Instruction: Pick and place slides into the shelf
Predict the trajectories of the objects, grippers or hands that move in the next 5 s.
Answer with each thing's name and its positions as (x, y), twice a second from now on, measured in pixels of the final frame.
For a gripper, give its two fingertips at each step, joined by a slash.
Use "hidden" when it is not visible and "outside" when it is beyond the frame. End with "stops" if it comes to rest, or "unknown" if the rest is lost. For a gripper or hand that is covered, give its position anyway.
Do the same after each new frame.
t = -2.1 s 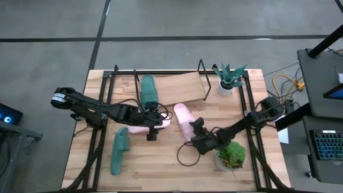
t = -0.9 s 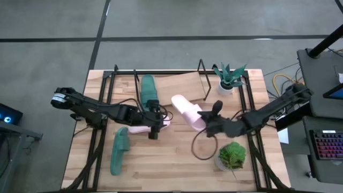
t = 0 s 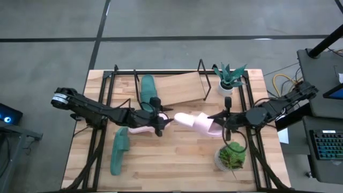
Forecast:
pink slide sandal: (199, 125) (200, 125) (200, 124) (200, 124) (198, 126) (197, 123) (187, 105) (186, 94) (190, 87) (196, 84) (194, 83)
robot's left gripper: (174, 110)/(174, 119) (175, 115)/(175, 123) (176, 119)/(175, 127) (180, 117)/(180, 125) (181, 118)/(181, 122) (179, 114)/(179, 116) (169, 104)/(170, 106) (163, 96)/(163, 97) (173, 89)/(173, 90) (179, 86)/(179, 86) (179, 84)/(179, 85)
robot's right gripper: (207, 118)/(207, 118) (208, 118)/(208, 117) (208, 119)/(208, 119) (208, 118)/(208, 118) (208, 120)/(208, 120) (208, 119)/(208, 118) (212, 103)/(216, 95) (213, 99)/(218, 91) (211, 90)/(217, 82) (203, 87)/(208, 79) (196, 79)/(200, 72)

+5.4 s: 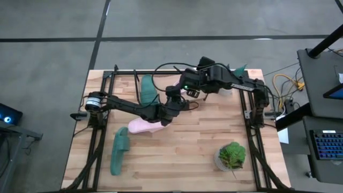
pink slide sandal: (193, 82) (194, 81) (194, 80) (200, 70) (200, 69) (190, 76) (181, 83) (181, 90) (184, 96) stops
robot's left gripper: (178, 84)/(178, 84) (178, 84)/(178, 84) (179, 82)/(179, 84) (181, 85)/(183, 91) (182, 104)/(182, 114) (166, 105)/(166, 115) (162, 106)/(163, 116) (161, 107)/(162, 117) (168, 106)/(169, 115) (176, 107)/(179, 113) (178, 106)/(180, 111)
robot's right gripper: (194, 77)/(198, 70) (196, 73)/(200, 66) (199, 68)/(199, 68) (204, 59)/(204, 59) (202, 58)/(202, 58) (189, 65)/(189, 65) (176, 74)/(176, 74) (172, 85)/(172, 85) (179, 87)/(179, 87) stops

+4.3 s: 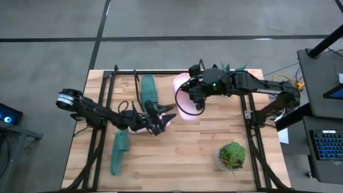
pink slide sandal: (185, 96) (184, 96) (183, 94) (182, 93) (178, 89) (174, 84) (174, 84) (176, 84) (177, 83) (180, 78) (180, 81)
robot's left gripper: (173, 108)/(176, 114) (177, 105)/(180, 111) (178, 106)/(179, 108) (178, 104)/(178, 105) (174, 98)/(175, 99) (173, 94)/(174, 95) (174, 94)/(174, 94) (175, 94)/(175, 95) (169, 91)/(172, 95) (165, 99)/(168, 108) (158, 100)/(161, 110)
robot's right gripper: (181, 88)/(180, 88) (179, 88)/(179, 88) (178, 88)/(178, 88) (179, 84)/(179, 81) (187, 84)/(187, 75) (193, 104)/(192, 97) (187, 103)/(185, 97) (185, 100)/(184, 96) (184, 96)/(184, 95) (184, 91)/(184, 90) (184, 95)/(184, 94)

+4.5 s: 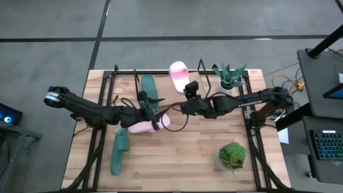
pink slide sandal: (180, 78) (180, 81) (181, 84) (181, 86) stops
robot's left gripper: (165, 99)/(168, 108) (158, 100)/(161, 110) (158, 101)/(161, 110) (158, 101)/(162, 110) (158, 101)/(162, 110) (158, 102)/(161, 111) (155, 108)/(158, 116) (155, 126)/(157, 135) (135, 140)/(140, 146) (125, 133)/(130, 139) (123, 136)/(128, 142)
robot's right gripper: (184, 91)/(184, 90) (184, 95)/(184, 94) (185, 95)/(185, 94) (186, 95)/(186, 94) (186, 102)/(186, 98) (186, 106)/(186, 98) (184, 104)/(184, 96) (189, 90)/(190, 81) (187, 88)/(189, 79) (183, 89)/(184, 80) (182, 88)/(183, 79)

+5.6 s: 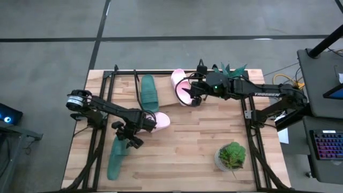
green slide sandal: (118, 155) (114, 154) (126, 138) (147, 123) (168, 107) (177, 103) (178, 106) (180, 106) (181, 98) (186, 79) (186, 86)
robot's left gripper: (121, 143)/(126, 148) (123, 147)/(123, 147) (131, 137)/(131, 137) (145, 124)/(145, 124) (165, 113)/(165, 113) (168, 116)/(168, 116) (168, 116)/(168, 116) (170, 119)/(170, 119) (167, 110)/(169, 113) (165, 109)/(167, 113) (173, 108)/(172, 107)
robot's right gripper: (182, 88)/(184, 79) (183, 85)/(185, 76) (187, 78)/(190, 69) (195, 75)/(199, 66) (205, 94)/(204, 83) (216, 94)/(217, 82) (210, 102)/(209, 91) (200, 101)/(199, 92) (200, 89)/(200, 87) (207, 76)/(208, 75) (207, 83)/(208, 81)

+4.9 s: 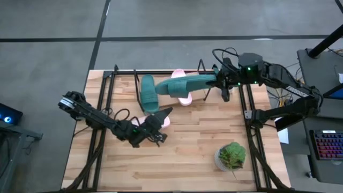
green slide sandal: (185, 86) (189, 86) (190, 88) (191, 86) (190, 84) (177, 75) (178, 69) (182, 73) (187, 79) (191, 87) (191, 92)
robot's left gripper: (172, 108)/(171, 109) (175, 97)/(172, 97) (178, 98)/(175, 95) (180, 93)/(178, 90) (179, 86)/(179, 86) (166, 77)/(166, 77) (170, 73)/(170, 73) (169, 76)/(169, 76) (172, 81)/(172, 81) (176, 89)/(176, 89) (177, 94)/(177, 95)
robot's right gripper: (206, 82)/(206, 81) (210, 84)/(210, 83) (211, 86)/(211, 85) (210, 86)/(210, 85) (209, 86)/(209, 85) (214, 64)/(219, 57) (207, 64)/(210, 55) (204, 85)/(204, 77) (198, 89)/(197, 84) (197, 87)/(195, 82) (197, 86)/(196, 85)

